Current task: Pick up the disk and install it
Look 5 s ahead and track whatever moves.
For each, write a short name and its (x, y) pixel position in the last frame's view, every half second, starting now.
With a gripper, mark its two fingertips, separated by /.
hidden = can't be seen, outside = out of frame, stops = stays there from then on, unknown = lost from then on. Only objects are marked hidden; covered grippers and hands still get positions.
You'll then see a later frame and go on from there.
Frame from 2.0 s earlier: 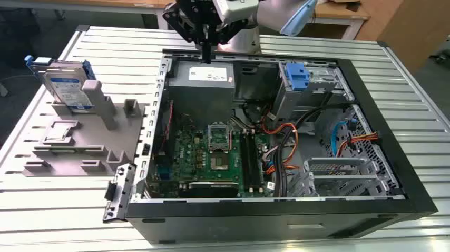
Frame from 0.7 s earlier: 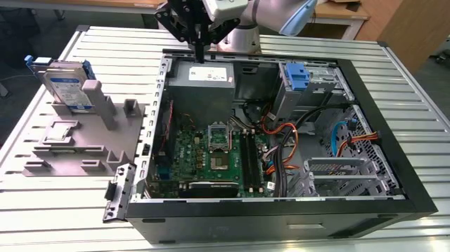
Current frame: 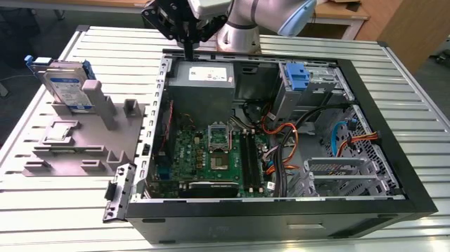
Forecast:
gripper: (192, 59)/(192, 59) (187, 59)/(187, 59) (186, 59)/(186, 59) (186, 59)/(186, 59) (182, 59)/(182, 59) (180, 59)/(179, 59) (178, 59)/(177, 59) (176, 59)/(175, 59) (174, 59)/(173, 59) (171, 59)/(171, 59) (169, 59)/(169, 59)

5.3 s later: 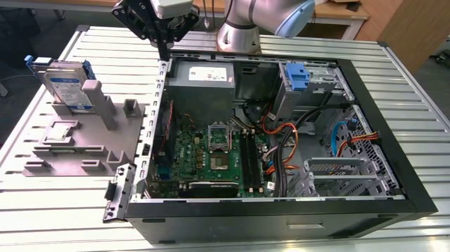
gripper: (168, 59)/(168, 59) (166, 59)/(166, 59) (163, 59)/(163, 59) (161, 59)/(161, 59) (160, 59)/(160, 59) (158, 59)/(158, 59) (156, 59)/(156, 59) (154, 59)/(154, 59) (152, 59)/(152, 59) stops

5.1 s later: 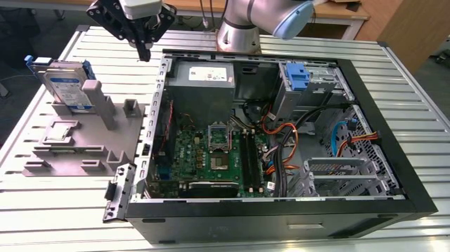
gripper: (148, 59)/(148, 59) (147, 59)/(147, 59) (145, 59)/(145, 59) (143, 59)/(143, 59) (141, 59)/(141, 59) (140, 60)/(140, 59) (138, 60)/(138, 60) (136, 60)/(136, 60) (135, 60)/(134, 60) (133, 60)/(132, 60) (131, 60)/(131, 60)

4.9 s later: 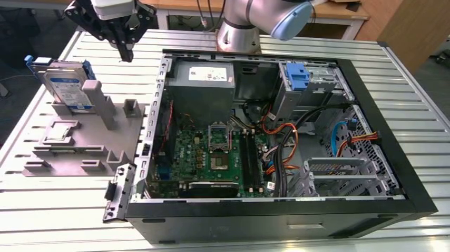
gripper: (131, 60)/(131, 60) (129, 60)/(129, 60) (128, 60)/(127, 60) (125, 60)/(125, 60) (122, 60)/(122, 60) (119, 60)/(119, 60) (117, 60)/(117, 60) (115, 60)/(115, 60) (113, 60)/(113, 60) (111, 60)/(111, 60) (108, 60)/(108, 60)

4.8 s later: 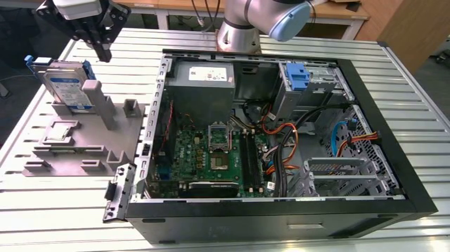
gripper: (109, 60)/(109, 60) (107, 60)/(107, 60) (105, 60)/(105, 60) (104, 60)/(104, 60) (103, 60)/(103, 60) (103, 60)/(102, 60) (101, 60)/(101, 60) (100, 60)/(99, 60) (98, 60)/(98, 60) stops

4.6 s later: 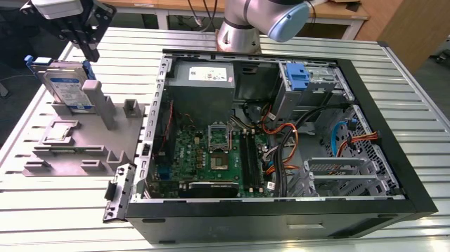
gripper: (97, 60)/(97, 60) (96, 60)/(95, 60) (94, 60)/(94, 60) (93, 60)/(92, 60) (91, 60)/(91, 60) (89, 60)/(89, 60) (87, 60)/(87, 60) (85, 59)/(85, 59) (84, 59)/(83, 59) (82, 59)/(82, 59) (80, 59)/(80, 59)

